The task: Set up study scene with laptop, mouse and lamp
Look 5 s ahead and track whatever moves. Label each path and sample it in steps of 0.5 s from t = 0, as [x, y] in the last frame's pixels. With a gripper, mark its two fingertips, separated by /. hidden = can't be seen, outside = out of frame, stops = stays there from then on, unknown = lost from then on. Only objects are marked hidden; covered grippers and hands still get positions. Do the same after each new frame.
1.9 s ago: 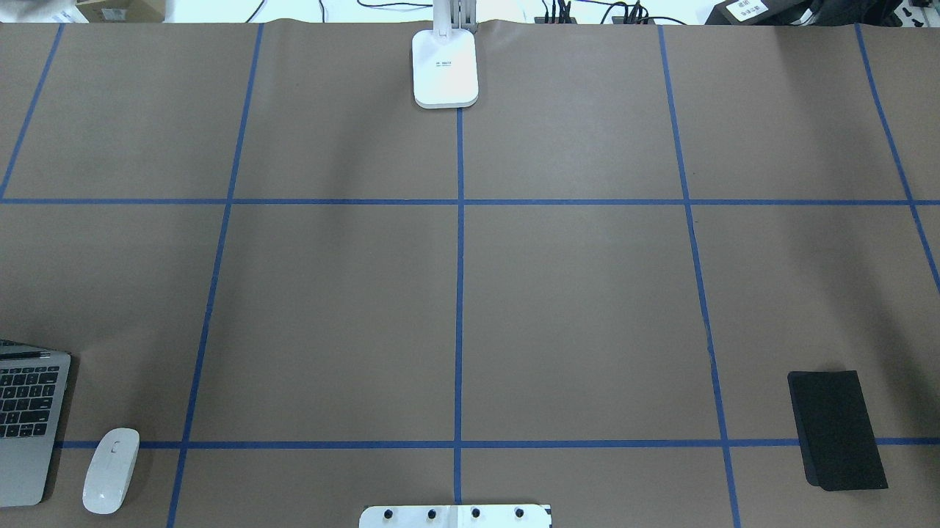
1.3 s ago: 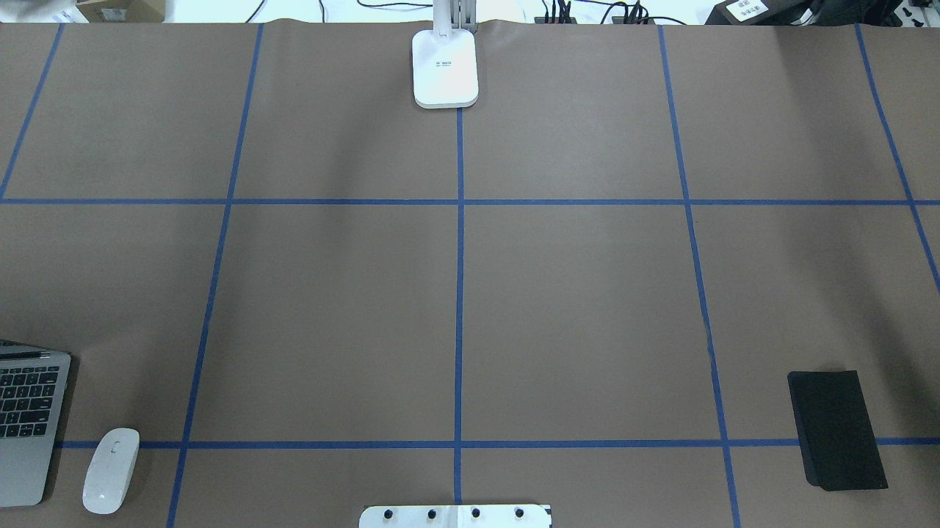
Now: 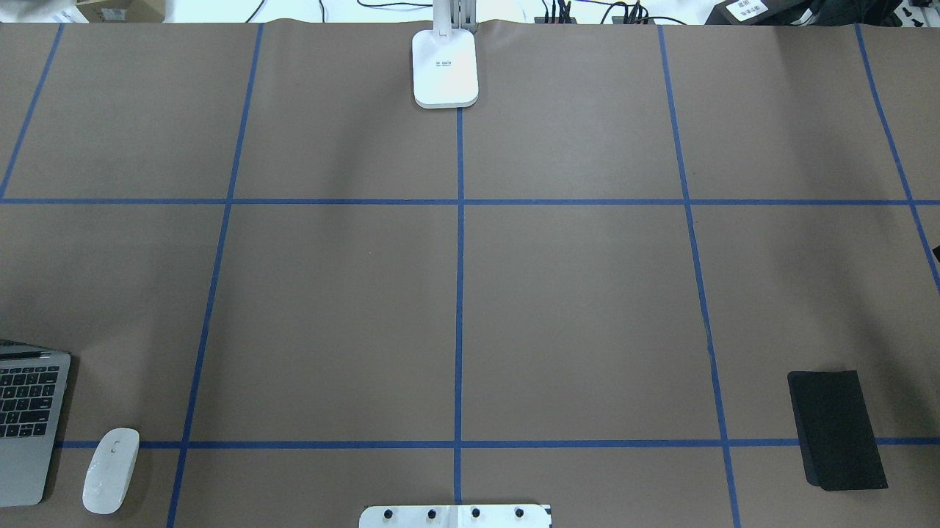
open grey laptop: [26, 422] [26, 422] [26, 422] [26, 422] [26, 422] [26, 422] [26, 422] [21, 408] [32, 384] [56, 329] [88, 262]

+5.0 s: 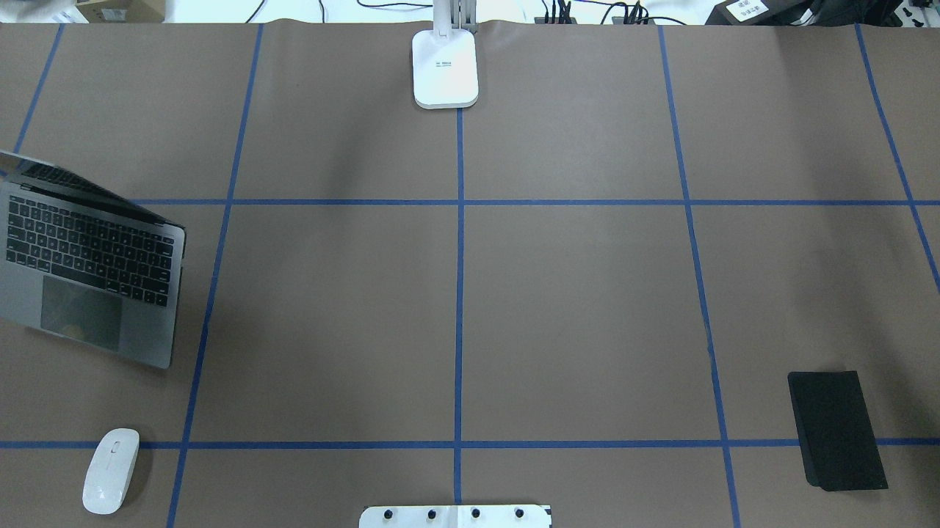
open grey laptop: [87, 263] [157, 221] [226, 196] [291, 189] [335, 183] [359, 177] [383, 170] [403, 156] [443, 172] [453, 173] [457, 164]
robot's left gripper: outside [86, 116]/[88, 112] [191, 89]/[193, 86] [284, 91]/[286, 88] [351, 111]/[353, 108] [378, 112]/[378, 108] [377, 95]/[377, 91] [398, 81]/[398, 77] [444, 109]/[444, 105] [452, 111]/[452, 108] [457, 102]/[457, 98]

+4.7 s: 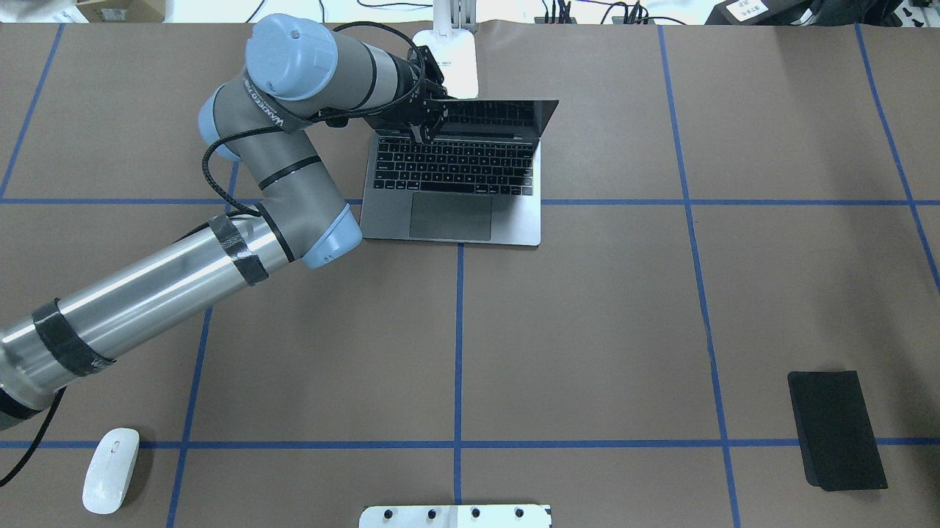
robot's left gripper: [453, 107]/[453, 103] [458, 100]/[458, 96] [453, 108]/[454, 71] [415, 133]/[419, 93] [342, 138]/[353, 97] [212, 91]/[231, 51] [135, 108]/[157, 74] [125, 116]/[148, 84] [121, 111]/[143, 78] stops
robot's right gripper: outside outside outside outside outside outside [925, 333]/outside [858, 378]/[900, 378] [854, 404]/[899, 404] [844, 418]/[888, 416] [838, 431]/[881, 428]

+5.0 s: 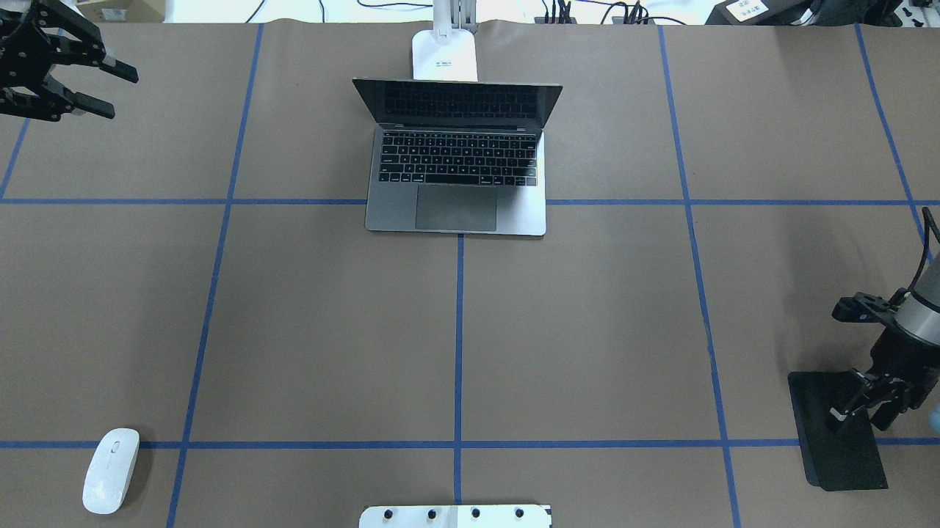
black mouse pad: [837, 430] [831, 428] [813, 417] [809, 353] [839, 267] [863, 216] [835, 163] [760, 164] [717, 173] [675, 181] [638, 215]
robot's left gripper: [116, 111]/[138, 79] [117, 111]/[137, 80] [112, 117]/[132, 87] [87, 117]/[107, 88] [2, 94]/[21, 67] outside outside outside outside stops
robot's right gripper: [838, 430]/[881, 428] [838, 434]/[875, 431] [848, 432]/[850, 432] [839, 357]/[840, 357] [865, 268]/[866, 268] [888, 224]/[889, 224] [857, 168]/[858, 168] [778, 170]/[779, 170] [712, 184]/[713, 184] [681, 187]/[682, 188] [666, 192]/[672, 193]

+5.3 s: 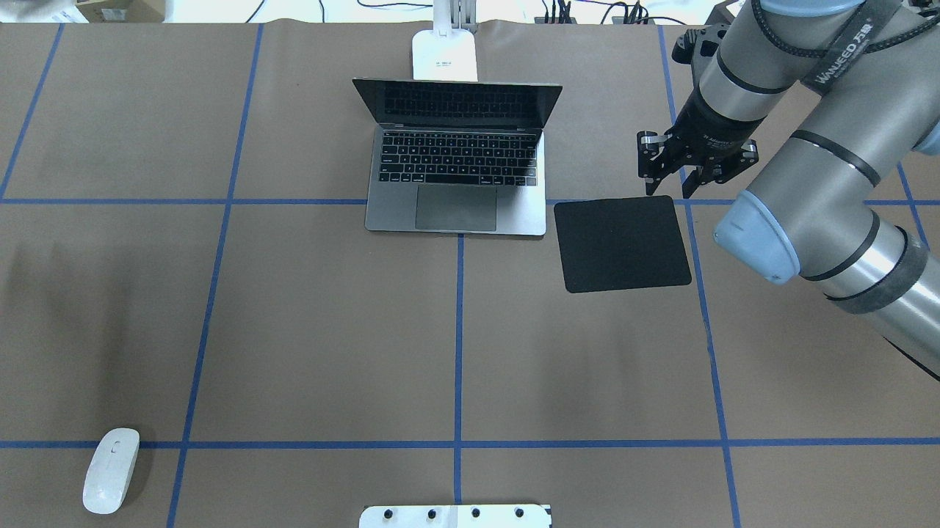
robot's left gripper: outside outside outside [20, 213]/[53, 204] [46, 268]/[88, 257] [70, 331]/[117, 323] [85, 381]/[132, 380] [91, 414]/[139, 414] [91, 438]/[140, 439] [95, 458]/[145, 458] [100, 467]/[149, 469]
robot's right gripper: [656, 191]/[682, 193] [643, 188]/[707, 192] [683, 210]/[746, 207] [746, 229]/[806, 217] [797, 248]/[853, 230] [831, 260]/[885, 240] [845, 267]/[897, 244] stops

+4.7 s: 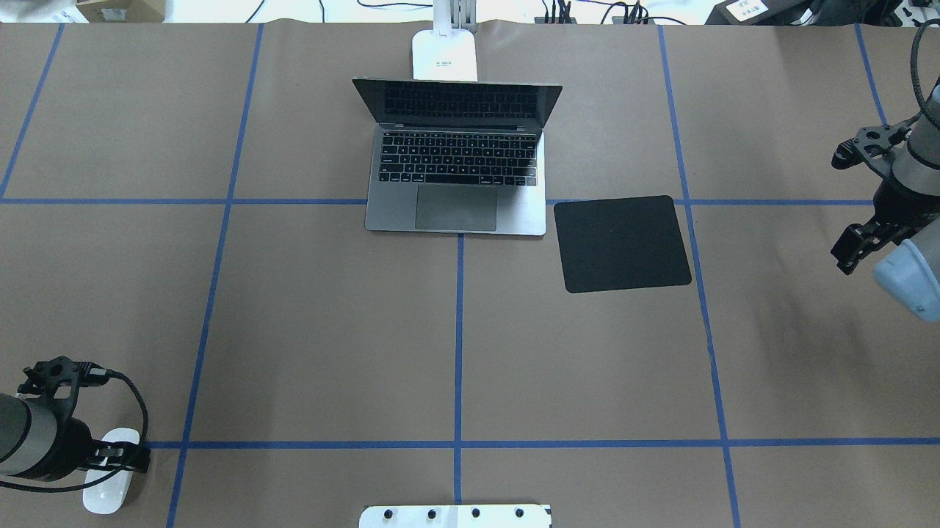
white computer mouse: [110, 471] [117, 471] [121, 470] [132, 467] [170, 437] [226, 384] [306, 332] [390, 288] [456, 251] [518, 232] [584, 239]
robot's left gripper: [98, 463]/[147, 465] [102, 469]/[148, 471] [108, 469]/[146, 471] [117, 467]/[154, 469] [162, 442]/[197, 444] [213, 385]/[247, 383] [294, 334]/[330, 330] [372, 292]/[409, 286] [441, 254]/[477, 245] [499, 232]/[536, 222] [559, 249]/[596, 238]
robot's right gripper: [850, 270]/[902, 247] [850, 270]/[902, 247] [851, 270]/[903, 247] [852, 270]/[904, 247] [867, 272]/[920, 250] [881, 266]/[934, 243] [882, 263]/[932, 237] [886, 261]/[938, 236] [885, 261]/[937, 236] [881, 259]/[933, 234] [876, 259]/[927, 234]

